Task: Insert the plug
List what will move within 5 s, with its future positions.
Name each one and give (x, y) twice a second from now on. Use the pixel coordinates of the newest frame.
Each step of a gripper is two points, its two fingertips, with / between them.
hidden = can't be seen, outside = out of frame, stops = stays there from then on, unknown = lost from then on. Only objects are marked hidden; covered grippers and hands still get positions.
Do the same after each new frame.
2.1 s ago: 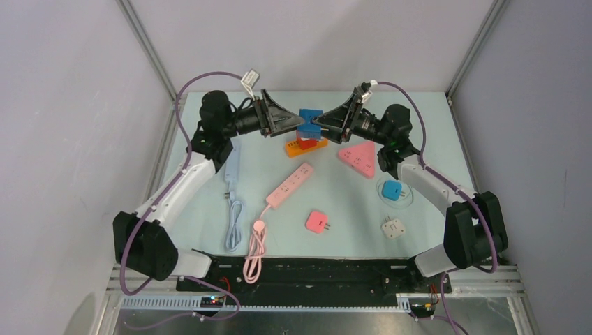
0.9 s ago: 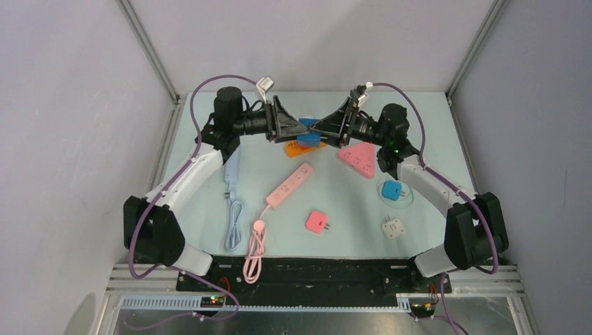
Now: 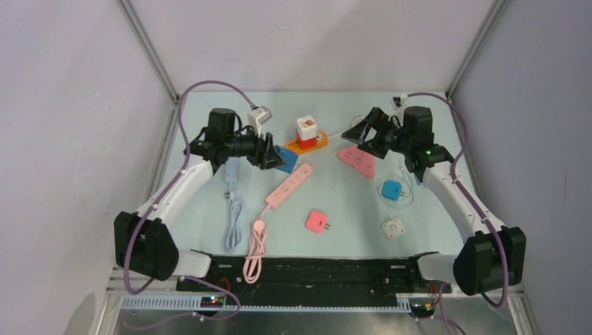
dark blue cube socket: (286, 159) (284, 156) (281, 169) (279, 178) (280, 181) (280, 181) (280, 181) (281, 183) (284, 185) stops
robot's left gripper: (276, 154)/(285, 162) (275, 149)/(283, 161) (275, 171)/(285, 182) (272, 170)/(283, 180) (275, 174)/(285, 184) (274, 175)/(285, 185) (275, 174)/(286, 186) (276, 174)/(286, 186) (279, 176)/(290, 188) stops
robot's right gripper: (343, 135)/(358, 145) (347, 138)/(362, 148) (351, 140)/(366, 150) (349, 143)/(364, 154) (348, 144)/(362, 155) (348, 144)/(362, 155) (348, 145)/(362, 156) (347, 145)/(361, 156) (347, 145)/(361, 156) (338, 159)/(353, 168) (333, 167)/(347, 174)

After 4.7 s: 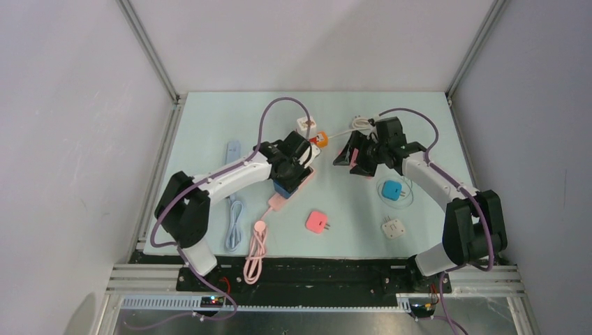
robot's left gripper: (281, 178)/(292, 189) (281, 179)/(293, 191) (282, 180)/(294, 191) (282, 182)/(295, 192) (282, 180)/(296, 190) (282, 171)/(303, 186) (256, 135)/(284, 143) (240, 132)/(267, 136) (241, 133)/(267, 135) stops
robot's right gripper: (334, 163)/(350, 171) (331, 169)/(345, 176) (332, 173)/(347, 180) (335, 171)/(349, 179) (336, 168)/(353, 178) (340, 161)/(358, 173) (363, 157)/(378, 169) (387, 183)/(401, 197) (396, 201)/(409, 218) (398, 175)/(413, 191) (383, 186)/(405, 198)

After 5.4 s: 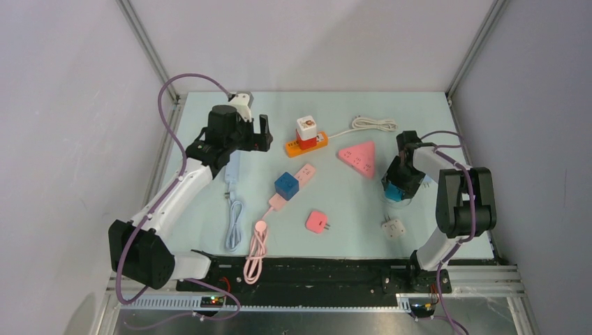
bright blue plug adapter: (394, 191) (394, 191) (382, 164) (342, 130) (327, 112) (327, 113) (325, 120) (309, 139) (293, 160) (289, 169) (287, 172)
robot's left gripper: (246, 135)/(271, 138) (247, 135)/(272, 138) (255, 137)/(279, 141) (294, 131)/(315, 141) (307, 119)/(326, 124) (321, 117)/(330, 120) (326, 123)/(326, 123) (304, 143)/(305, 144) (286, 168)/(287, 169) (283, 175)/(285, 175) (283, 176)/(284, 177)
robot's right gripper: (387, 189)/(402, 197) (387, 190)/(402, 197) (379, 164)/(393, 171) (334, 124)/(345, 133) (319, 110)/(328, 122) (320, 114)/(329, 127) (317, 113)/(331, 132) (337, 118)/(351, 130) (338, 134)/(352, 143) (337, 138)/(351, 147) (335, 140)/(349, 149)

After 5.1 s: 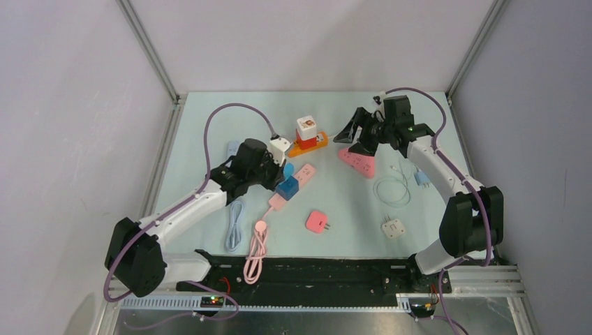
robot's left gripper: (282, 176)/(283, 177) (283, 178)/(285, 179) (283, 179)/(285, 180) (284, 181)/(285, 182) (284, 180)/(285, 181) (273, 181)/(290, 191) (259, 148)/(285, 158) (254, 145)/(279, 151) (251, 145)/(275, 150) stops
robot's right gripper: (335, 140)/(349, 149) (334, 141)/(347, 151) (311, 161)/(326, 165) (294, 168)/(309, 166) (285, 172)/(299, 169) (285, 159)/(301, 157) (301, 136)/(318, 137) (307, 205)/(322, 194) (314, 233)/(327, 216) (308, 226)/(320, 209) (310, 220)/(321, 206)

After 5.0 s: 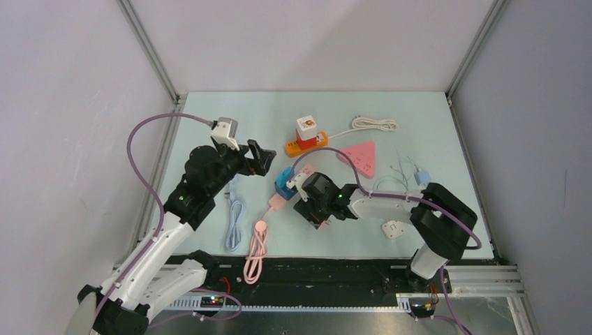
pink plug adapter: (318, 218) (320, 177) (310, 145) (301, 141) (294, 141) (283, 155) (284, 164) stops
robot's left gripper: (249, 147)/(274, 151) (272, 122)/(293, 127) (299, 138)/(310, 143) (304, 143)/(305, 143) (288, 134)/(289, 135) (280, 152)/(282, 153) (284, 166)/(286, 167) (285, 161)/(286, 163) (285, 163)/(287, 164) stops
robot's right gripper: (310, 219)/(321, 205) (311, 177)/(325, 164) (298, 150)/(312, 134) (293, 149)/(306, 131) (292, 150)/(313, 128) (322, 132)/(345, 123) (325, 138)/(347, 134) (326, 140)/(348, 137) stops

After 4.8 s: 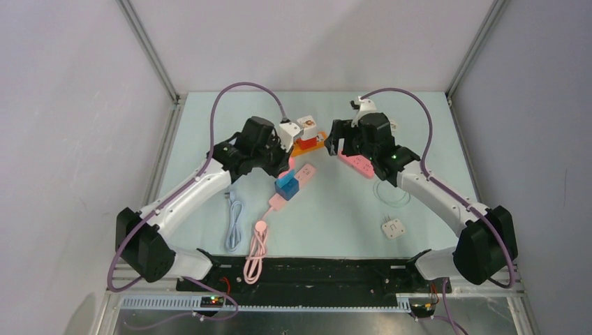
pale blue power strip: (232, 163) (232, 163) (232, 163) (232, 163) (232, 163) (232, 163) (232, 163) (232, 163) (234, 161) (236, 153) (235, 144)
robot's left gripper: (286, 166)/(288, 168) (285, 166)/(286, 167) (286, 166)/(288, 168) (286, 167)/(288, 169) (287, 167)/(289, 168) (272, 148)/(294, 165) (229, 135)/(256, 133) (226, 170)/(246, 164) (229, 169)/(241, 164) (235, 163)/(242, 161) (234, 138)/(242, 135)
robot's right gripper: (326, 142)/(348, 139) (326, 142)/(347, 140) (325, 143)/(346, 141) (325, 144)/(346, 142) (326, 144)/(346, 142) (327, 142)/(348, 141) (329, 142)/(350, 141) (335, 139)/(356, 139) (340, 137)/(361, 138) (340, 134)/(360, 136) (332, 131)/(353, 131)

